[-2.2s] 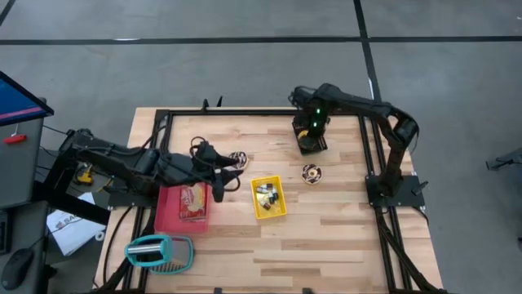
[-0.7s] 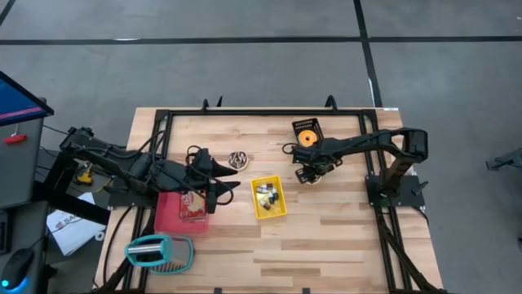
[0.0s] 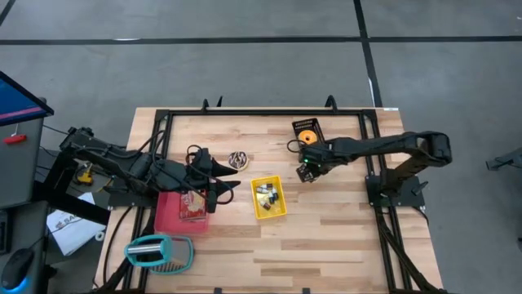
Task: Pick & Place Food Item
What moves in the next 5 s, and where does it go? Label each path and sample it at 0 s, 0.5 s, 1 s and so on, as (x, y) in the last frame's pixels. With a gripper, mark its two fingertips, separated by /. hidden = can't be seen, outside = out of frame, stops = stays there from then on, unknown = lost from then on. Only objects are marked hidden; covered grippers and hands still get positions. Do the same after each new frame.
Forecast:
chocolate donut with white drizzle: (311, 171) (311, 148) (308, 128) stops
robot's left gripper: (238, 172)/(241, 182) (239, 168)/(242, 178) (239, 164)/(242, 173) (238, 163)/(242, 172) (238, 163)/(242, 172) (238, 163)/(242, 172) (238, 163)/(242, 172) (227, 163)/(232, 172) (228, 153)/(234, 161) stops
robot's right gripper: (313, 170)/(314, 170) (313, 150)/(315, 149) (312, 130)/(314, 129) (310, 126)/(314, 125) (308, 126)/(314, 124) (305, 126)/(313, 124) (302, 118)/(310, 115) (287, 133)/(294, 129) (290, 137)/(297, 134) (292, 139)/(299, 137) (292, 141)/(298, 138)

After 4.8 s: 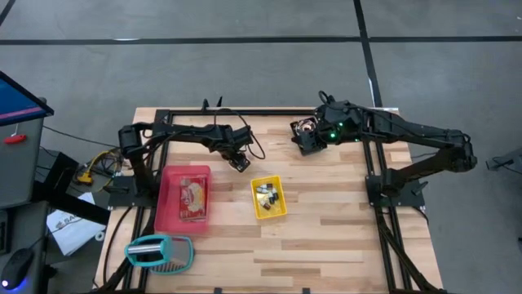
chocolate striped round pastry: (238, 161) (238, 161) (243, 158) (255, 148) (267, 132) (265, 130) (267, 131) (271, 131) (275, 131) (296, 132) (304, 130)
robot's left gripper: (231, 154)/(238, 161) (232, 155)/(238, 161) (234, 157)/(239, 162) (250, 147)/(255, 150) (263, 129)/(268, 131) (264, 127)/(269, 129) (264, 129)/(269, 132) (264, 132)/(269, 134) (254, 128)/(260, 132) (240, 128)/(246, 133) (230, 127)/(235, 133)
robot's right gripper: (292, 140)/(298, 137) (291, 144)/(297, 141) (291, 145)/(297, 143) (293, 147)/(300, 144) (278, 138)/(285, 137) (269, 131)/(277, 131) (264, 132)/(271, 131) (266, 132)/(271, 132) (273, 132)/(278, 131) (302, 133)/(307, 132) (308, 131)/(312, 132)

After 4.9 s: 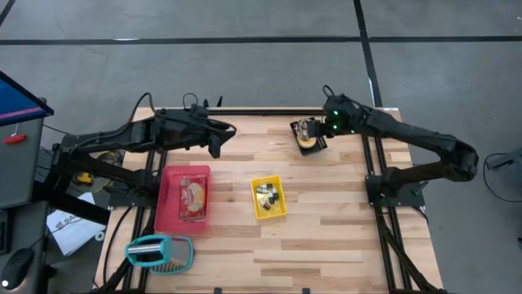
chocolate striped round pastry: (303, 130) (307, 132) (306, 136) (306, 138) (305, 140) (305, 141) (305, 141) (307, 140) stops
robot's left gripper: (230, 127)/(236, 133) (231, 129)/(236, 134) (232, 128)/(237, 133) (233, 133)/(238, 137) (233, 134)/(238, 139) (233, 138)/(238, 143) (241, 143)/(247, 149) (244, 149)/(249, 154) (244, 150)/(249, 156) stops
robot's right gripper: (308, 131)/(313, 130) (313, 134)/(317, 136) (311, 134)/(314, 137) (309, 138)/(314, 141) (314, 135)/(320, 139) (317, 136)/(321, 139) (304, 141)/(308, 143) (302, 136)/(306, 138) (310, 129)/(314, 131) (321, 135)/(326, 136) (313, 134)/(319, 135)

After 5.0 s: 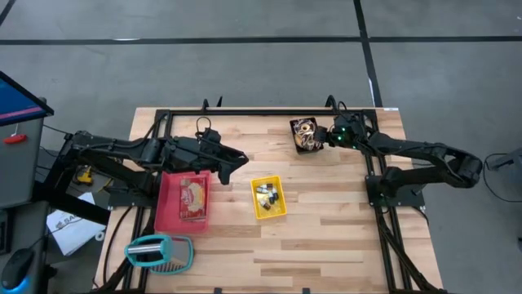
robot's left gripper: (244, 153)/(249, 160) (239, 163)/(244, 171) (240, 175)/(245, 184) (238, 189)/(241, 199) (234, 202)/(236, 213) (234, 201)/(236, 212) (234, 200)/(236, 211) (235, 198)/(237, 209) (234, 197)/(236, 209) (208, 170)/(207, 183) (208, 165)/(206, 174)
robot's right gripper: (313, 134)/(319, 135) (315, 137)/(319, 138) (308, 190)/(313, 190) (288, 207)/(291, 207) (279, 212)/(282, 212) (285, 198)/(288, 199) (282, 182)/(285, 182) (280, 179)/(284, 180) (278, 178)/(281, 178) (295, 179)/(297, 178) (297, 186)/(300, 184)

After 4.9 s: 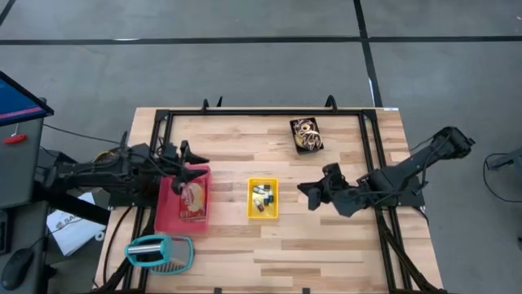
robot's left gripper: (211, 161)/(209, 171) (199, 166)/(198, 176) (206, 173)/(205, 183) (210, 175)/(210, 185) stops
robot's right gripper: (298, 186)/(300, 184) (292, 193)/(295, 192) (295, 196)/(298, 195) (270, 174)/(271, 171) (308, 175)/(307, 171) (323, 177)/(323, 173) (327, 173)/(326, 169) stops

